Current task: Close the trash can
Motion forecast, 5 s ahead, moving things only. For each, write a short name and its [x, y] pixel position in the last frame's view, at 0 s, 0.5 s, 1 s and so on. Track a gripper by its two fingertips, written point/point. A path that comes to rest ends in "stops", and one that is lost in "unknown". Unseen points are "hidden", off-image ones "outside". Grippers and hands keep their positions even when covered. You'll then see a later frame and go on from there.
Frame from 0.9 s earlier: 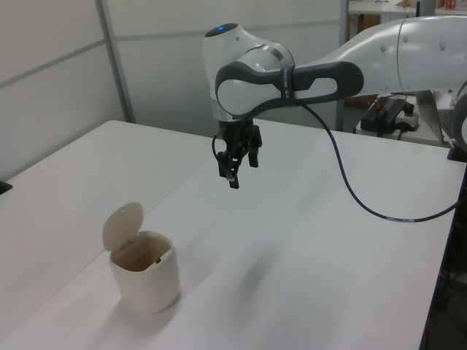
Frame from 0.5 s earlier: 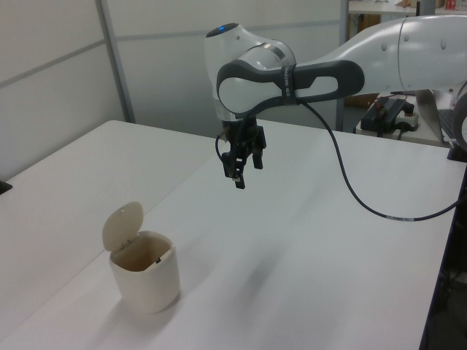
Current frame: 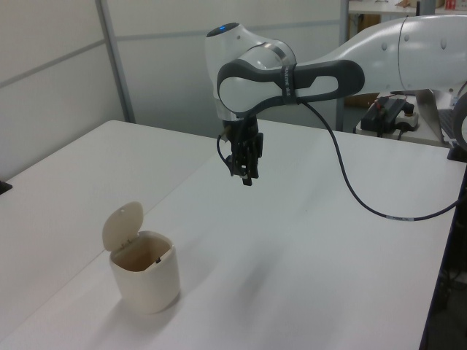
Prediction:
cream trash can lid: [123, 226] [123, 226] [123, 226] [123, 226] [123, 226] [123, 226] [128, 230] [138, 246] [142, 252] stops
gripper: [255, 177]/[249, 185] [252, 181]/[252, 181] [245, 176]/[245, 176] [188, 149]/[188, 149] [139, 163]/[139, 163] [124, 192]/[124, 192] [125, 217]/[124, 217] [144, 250]/[143, 250] [144, 250]/[144, 250] [149, 229]/[149, 229] [208, 203]/[203, 210]

